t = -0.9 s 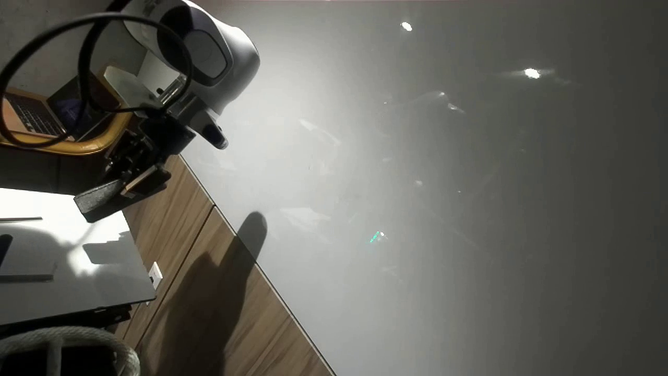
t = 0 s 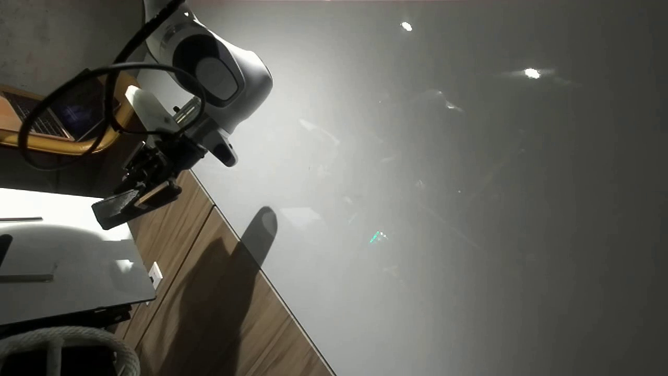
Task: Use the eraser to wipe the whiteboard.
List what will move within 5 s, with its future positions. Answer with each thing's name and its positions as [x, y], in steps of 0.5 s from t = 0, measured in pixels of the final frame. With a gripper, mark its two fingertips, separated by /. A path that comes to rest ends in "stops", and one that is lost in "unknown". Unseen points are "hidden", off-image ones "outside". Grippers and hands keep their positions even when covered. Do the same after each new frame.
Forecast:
black whiteboard eraser: [128, 205] [124, 217] [117, 224] [111, 231] [111, 233] stops
gripper: [126, 216]/[118, 199] [122, 228]/[114, 211] [112, 239]/[105, 221] [106, 243]/[98, 225] [110, 246]/[99, 218] [112, 246]/[99, 215] [121, 237]/[106, 207] [157, 191]/[137, 168] [166, 150]/[143, 130] stops

